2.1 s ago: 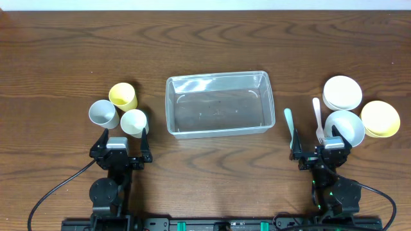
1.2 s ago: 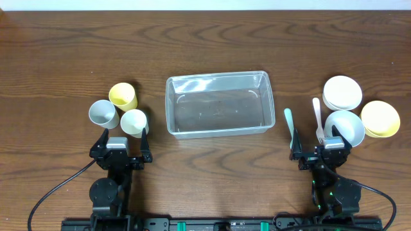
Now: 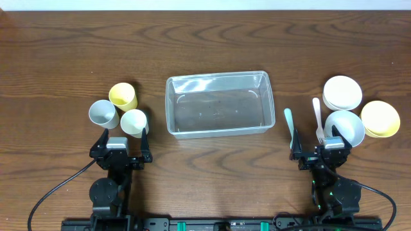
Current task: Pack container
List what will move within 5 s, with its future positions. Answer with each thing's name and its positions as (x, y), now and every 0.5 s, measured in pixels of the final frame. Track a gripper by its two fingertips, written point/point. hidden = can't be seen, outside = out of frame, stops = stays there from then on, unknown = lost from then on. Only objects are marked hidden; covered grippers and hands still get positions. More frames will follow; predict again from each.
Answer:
white cup: (135, 123) (135, 123) (135, 123) (135, 123) (135, 123) (135, 123) (133, 124) (132, 126) (131, 126) hidden (182, 95)
robot's left gripper: (109, 131)/(143, 130) (109, 131)/(143, 130) (111, 136)/(144, 133) (98, 126)/(135, 120) (110, 112)/(144, 106) (125, 122)/(156, 118) (137, 128)/(156, 126) (146, 128)/(147, 128) (147, 110)/(148, 110) (190, 94)/(190, 94) (190, 97)/(191, 97)
robot's right gripper: (295, 130)/(331, 127) (295, 130)/(331, 127) (292, 132)/(325, 130) (291, 107)/(326, 106) (283, 101)/(316, 100) (282, 103)/(314, 102) stops

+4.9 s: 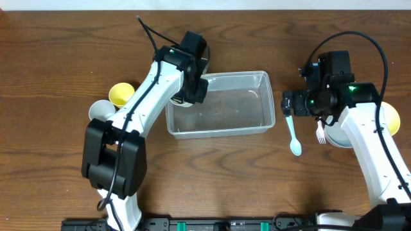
yellow cup: (123, 97) (123, 97) (123, 97) (123, 97) (124, 97) (127, 99) (129, 89) (159, 99) (180, 116) (181, 119) (181, 119)
robot's left gripper: (192, 98)/(193, 98) (186, 99)/(192, 101) (177, 93)/(195, 99) (118, 64)/(142, 64) (130, 97)/(149, 96) (139, 100)/(141, 100) (137, 96)/(138, 96) (179, 96)/(180, 96) (190, 120)/(191, 121) (191, 119)/(191, 120) (185, 123)/(194, 128)

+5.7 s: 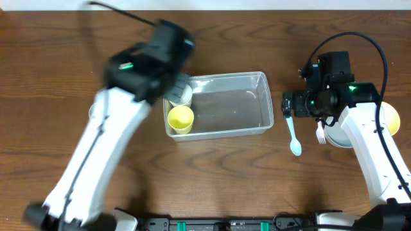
grey cup: (104, 114) hidden (106, 112) (114, 104) (123, 95) hidden (204, 96) stops
robot's left gripper: (152, 77)/(172, 84) (100, 105)/(119, 100) (116, 119)/(125, 116) (121, 118)/(121, 118) (127, 108)/(128, 107) (203, 85)/(204, 86) (212, 102)/(212, 102) (207, 98)/(217, 105) (197, 86)/(216, 97) (113, 70)/(145, 71) (98, 81)/(126, 75)
robot's right gripper: (282, 106)/(314, 105) (282, 106)/(314, 105) (282, 107)/(314, 106) (282, 107)/(314, 106) (282, 107)/(314, 106) (282, 107)/(314, 106) (282, 107)/(314, 106) (282, 107)/(314, 106) (282, 107)/(314, 106) (310, 81)/(348, 84) (327, 77)/(362, 81)

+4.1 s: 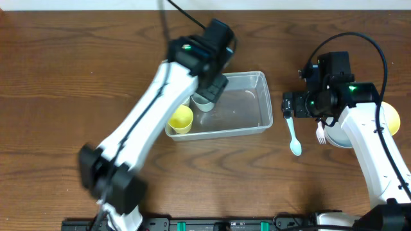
white bowl: hidden (342, 94) (342, 94) (343, 94) (345, 96) (347, 97) (345, 90) (322, 66) (265, 75) (249, 94) (243, 100)
robot's left gripper: (191, 78)/(212, 90) (100, 73)/(131, 70) (100, 85)/(128, 78) (104, 91)/(131, 84) stops
robot's right gripper: (282, 107)/(314, 106) (323, 68)/(363, 73) (323, 81)/(356, 85) (322, 92)/(337, 94) (328, 94)/(331, 94) (329, 94)/(329, 94) (330, 91)/(330, 91) (302, 59)/(302, 59) (243, 82)/(243, 82) (236, 102)/(236, 102) (228, 106)/(240, 97)

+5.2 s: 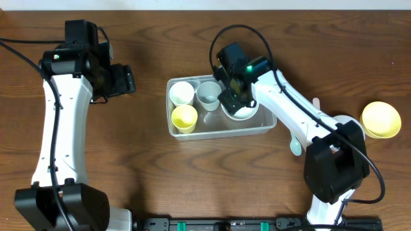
grey bowl: (344, 134) (344, 134) (344, 134) (344, 134) (344, 134) (345, 119) (319, 107) (276, 104) (241, 101) stops
robot's right gripper: (228, 106)/(244, 94) (326, 53)/(366, 68) (325, 102)/(353, 123) (315, 118)/(338, 134) (324, 123)/(327, 126) (327, 122)/(327, 122) (282, 74)/(282, 74) (235, 97)/(235, 97) (226, 104)/(241, 92) (242, 93)/(261, 85) (342, 73)/(367, 84)

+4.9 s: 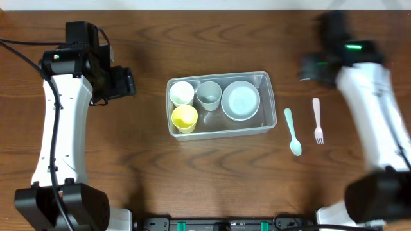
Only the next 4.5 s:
yellow bowl: hidden (380, 119) (380, 119) (380, 120) (377, 124) (356, 121) (309, 105) (262, 90) (241, 100) (241, 101)
robot's right gripper: (309, 70)/(334, 76) (371, 98)/(392, 115) (359, 106)/(380, 120) (357, 115)/(368, 122) (363, 118)/(363, 118) (343, 96)/(343, 96) (256, 75)/(256, 75) (237, 97)/(237, 97) (226, 107)/(246, 91) (240, 94)/(268, 81)

